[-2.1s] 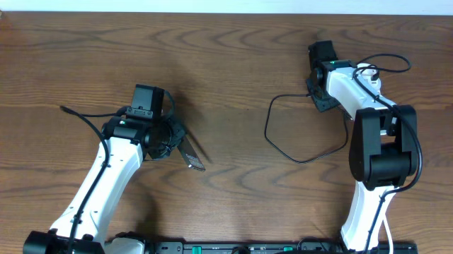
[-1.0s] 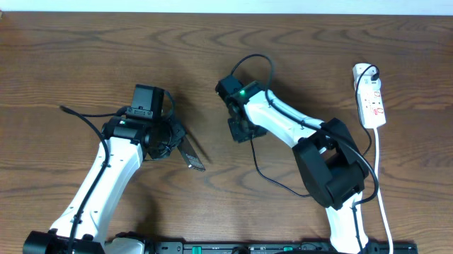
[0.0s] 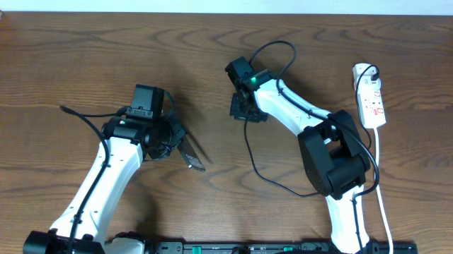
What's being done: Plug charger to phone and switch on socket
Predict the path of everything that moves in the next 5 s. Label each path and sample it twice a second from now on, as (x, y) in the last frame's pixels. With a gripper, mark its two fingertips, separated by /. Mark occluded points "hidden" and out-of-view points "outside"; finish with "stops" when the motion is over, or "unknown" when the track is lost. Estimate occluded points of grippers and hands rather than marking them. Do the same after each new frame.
Galaxy smartphone: (188, 151) (189, 151) (194, 134) (205, 101) (217, 82) (220, 74) (221, 70) (222, 66) stops
black charging cable: (316, 157) (315, 159) (316, 162) (316, 161) (310, 161) (308, 159) (307, 157) (306, 155) (303, 153) (302, 152) (299, 152)
robot's left gripper: (179, 138)/(180, 137) (179, 140)/(180, 139) (193, 121)/(194, 121) (204, 87)/(204, 87) (216, 71)/(216, 71) (218, 56)/(218, 56) stops
robot's right gripper: (241, 118)/(248, 119) (245, 122)/(245, 122) (252, 148)/(252, 148) (258, 159)/(258, 159) (236, 154)/(236, 154) (229, 156)/(229, 156) (234, 155)/(234, 155) (234, 149)/(234, 149) (229, 148)/(229, 148) (228, 143)/(228, 143) (224, 146)/(224, 146)

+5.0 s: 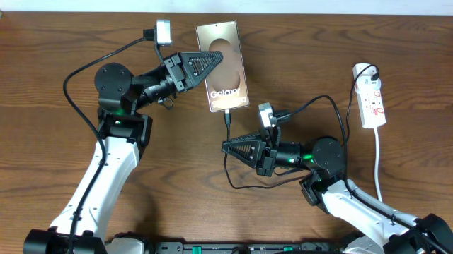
Galaxy smartphone: (223, 66) (223, 68) (223, 68) (223, 68) (223, 68) (223, 68) (224, 71) (225, 74) (225, 76) stops
robot's left gripper: (220, 54)/(220, 54) (220, 56)/(220, 56) (220, 56)/(221, 56) (220, 56)/(221, 56) (220, 56)/(221, 56) (220, 56)/(220, 56) (220, 56)/(221, 56) (223, 62)/(223, 62) (224, 67)/(224, 66) stops
robot's right gripper: (224, 146)/(224, 146) (225, 148)/(225, 148) (224, 149)/(224, 149) (226, 147)/(226, 147) (228, 147)/(228, 147) (230, 144)/(230, 144) (229, 143)/(229, 143) (229, 145)/(228, 139) (237, 153)/(237, 134) (258, 153)/(267, 141) (226, 167)/(237, 158)

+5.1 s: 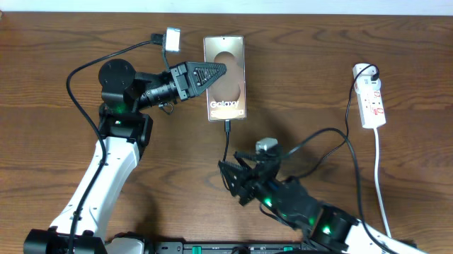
Galaxy smartphone: (225, 78) (225, 78) (224, 77) (225, 78) (239, 96) (244, 116) (234, 127) (230, 127) stops
black charging cable: (298, 154) (298, 154) (299, 154) (299, 153) (298, 159) (299, 167) (302, 173) stops
robot's left gripper: (224, 66)/(224, 66) (224, 66)/(224, 66) (223, 66)/(223, 66) (225, 69)/(225, 69) (232, 75)/(232, 75) (244, 110)/(244, 110) (234, 120)/(234, 119) (223, 122)/(230, 118) (221, 122)/(231, 116) (214, 122)/(223, 115) (206, 127)/(217, 118)
robot's right gripper: (221, 162)/(234, 155) (215, 142)/(226, 137) (220, 138)/(220, 138) (220, 131)/(225, 129) (241, 156)/(265, 145) (281, 168)/(313, 164) (281, 168)/(313, 165) (282, 168)/(314, 166) (282, 172)/(315, 173) (278, 171)/(312, 174) (312, 181)/(327, 187)

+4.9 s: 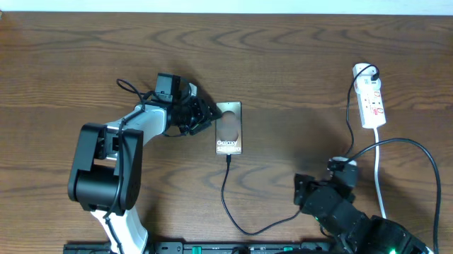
robot's left gripper: (209, 124)/(219, 116) (170, 134)/(187, 126) (122, 168)/(143, 161) (109, 188)/(145, 175) (109, 189)/(145, 176) (96, 211)/(131, 204) (96, 221)/(131, 211) stops
robot's right gripper: (299, 177)/(320, 182) (359, 187)/(359, 187) (393, 159)/(393, 159) (390, 115)/(390, 115) (384, 106)/(384, 106) (388, 96)/(388, 96) (381, 93)/(381, 93) (375, 95)/(375, 95) (378, 93)/(378, 93) (375, 93)/(375, 93) (373, 95)/(373, 95)

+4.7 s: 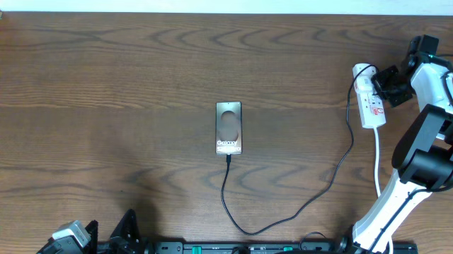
robot's left gripper: (96, 221)/(131, 211) (96, 221)/(132, 211) (96, 221)/(132, 211) (96, 221)/(132, 211) (96, 221)/(132, 211) (96, 221)/(132, 211) (96, 221)/(132, 211) (96, 221)/(132, 211) (84, 208)/(120, 198) (104, 141)/(134, 133) (112, 145)/(139, 135)
robot's right gripper: (375, 93)/(375, 93) (363, 97)/(363, 97) (365, 104)/(365, 104) (379, 106)/(379, 106) (382, 91)/(382, 91) (376, 93)/(376, 93) (373, 94)/(373, 94) (427, 88)/(427, 88) outside outside outside

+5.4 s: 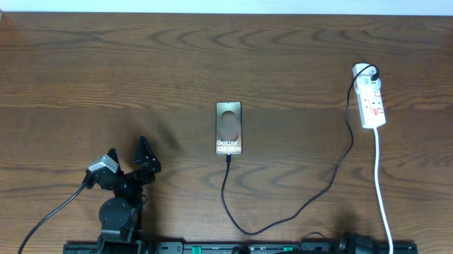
robot's right gripper: outside outside outside outside (437, 191)/(446, 212) (375, 145)/(384, 167) (359, 140)/(367, 160) (359, 140)/(367, 160) (359, 140)/(367, 159) (354, 137)/(373, 152) (335, 142)/(374, 145)

